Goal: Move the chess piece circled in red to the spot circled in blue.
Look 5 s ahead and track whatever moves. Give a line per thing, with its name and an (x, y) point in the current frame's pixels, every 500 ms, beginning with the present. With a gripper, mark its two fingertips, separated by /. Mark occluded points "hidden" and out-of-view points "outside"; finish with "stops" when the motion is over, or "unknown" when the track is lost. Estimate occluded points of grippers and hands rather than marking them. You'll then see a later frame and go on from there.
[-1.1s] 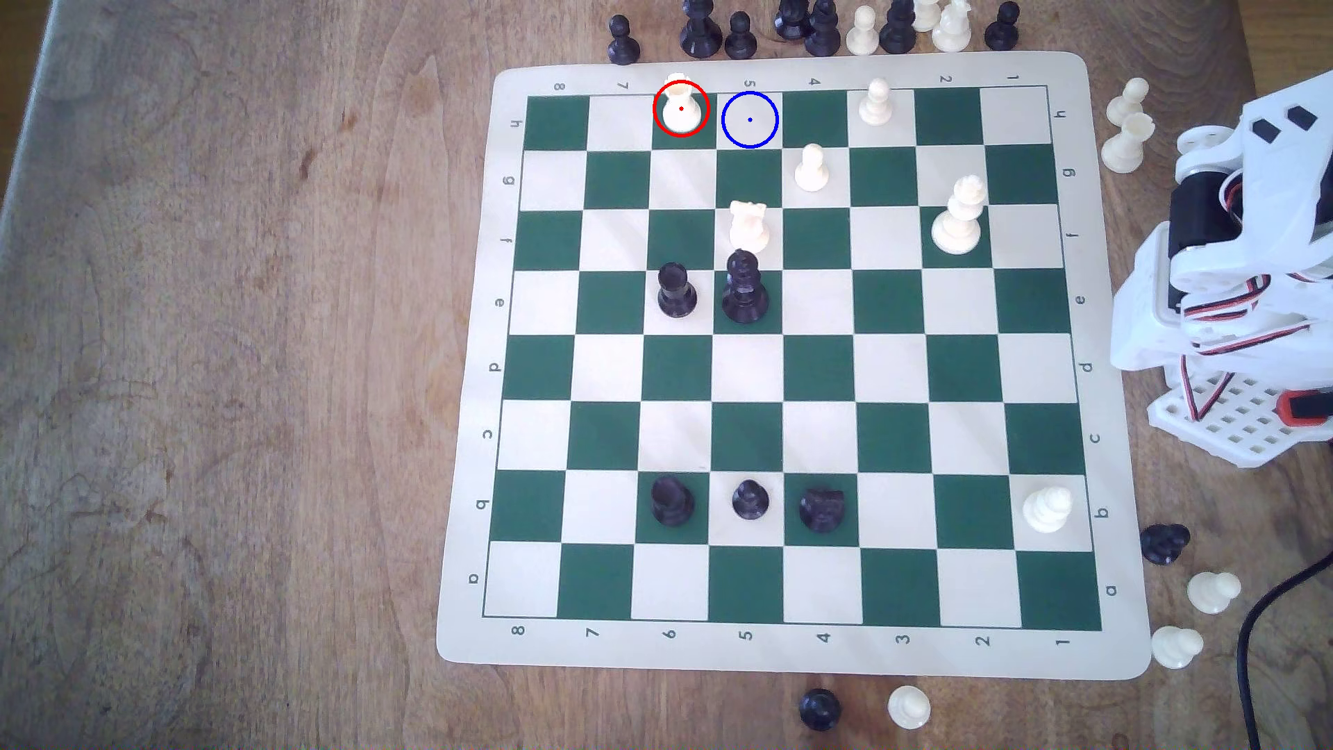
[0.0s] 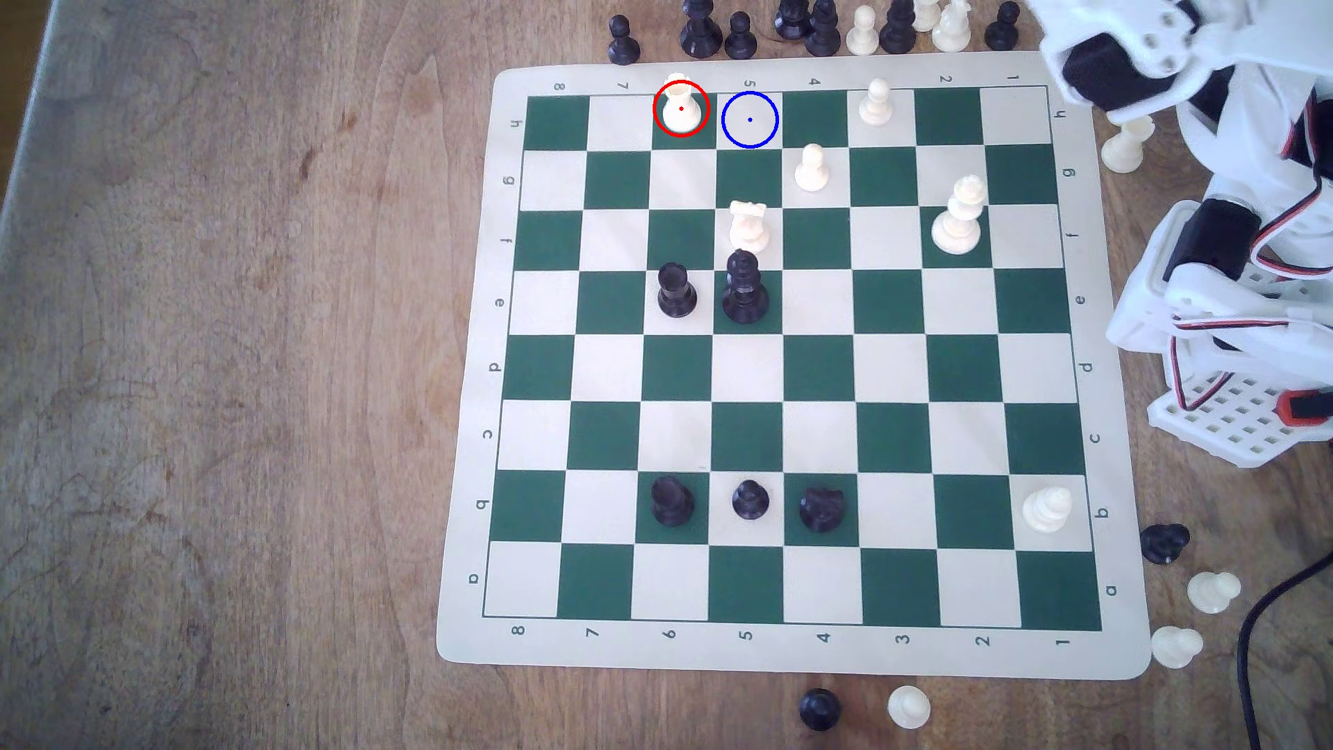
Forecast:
white rook: (681, 104) (681, 104) (681, 104) (681, 104) (681, 104) (681, 104) (681, 104) (681, 104) (681, 104) (694, 96) (717, 82)
gripper: outside (799, 78)/(803, 64) (703, 104)/(718, 76) (689, 93)/(710, 63) (667, 81)/(688, 51) (679, 95)/(700, 65) (665, 89)/(685, 59) (657, 101)/(675, 72) (658, 101)/(666, 87) (652, 89)/(660, 77) (679, 67)/(687, 53)

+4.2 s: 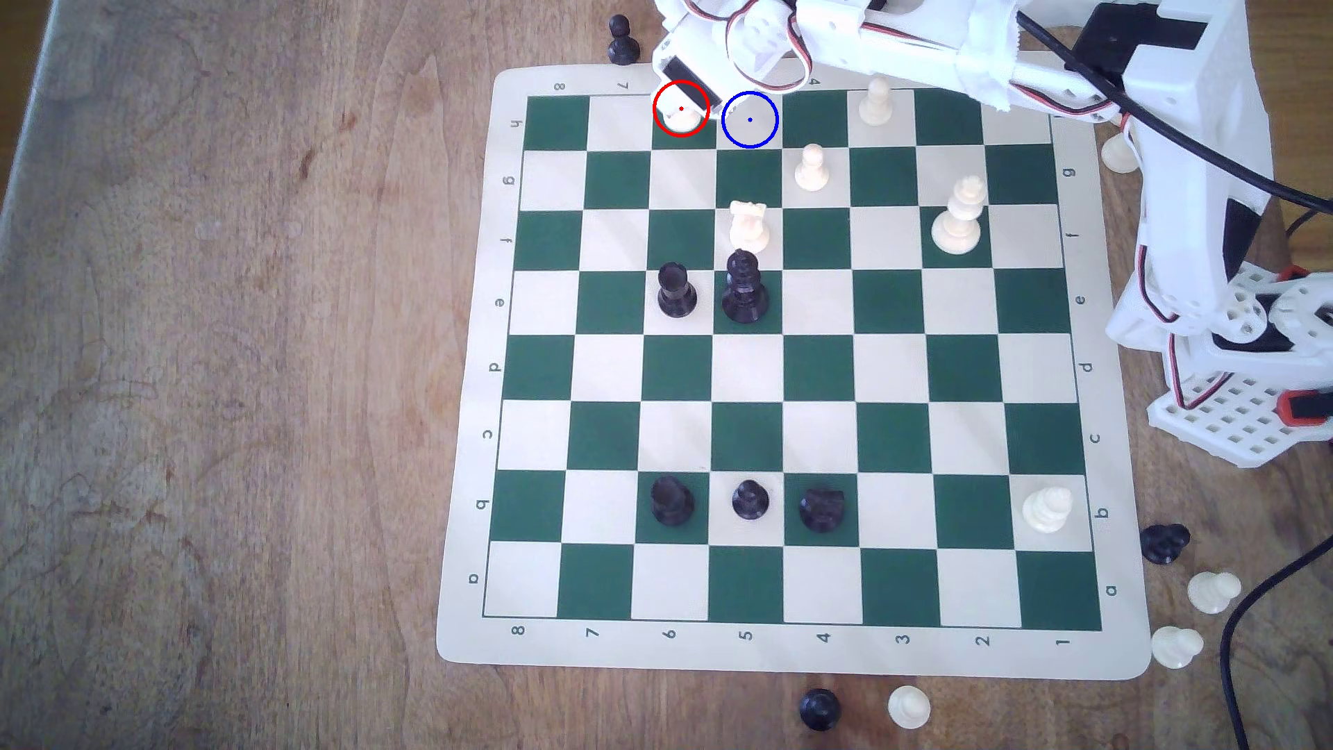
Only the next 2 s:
white rook: (681, 104) (703, 90) (726, 76) (744, 70) (748, 96)
gripper: (658, 101)/(666, 88) (643, 54)/(651, 41) (710, 67)/(718, 53) (720, 60)/(728, 47) (721, 97)/(728, 83)

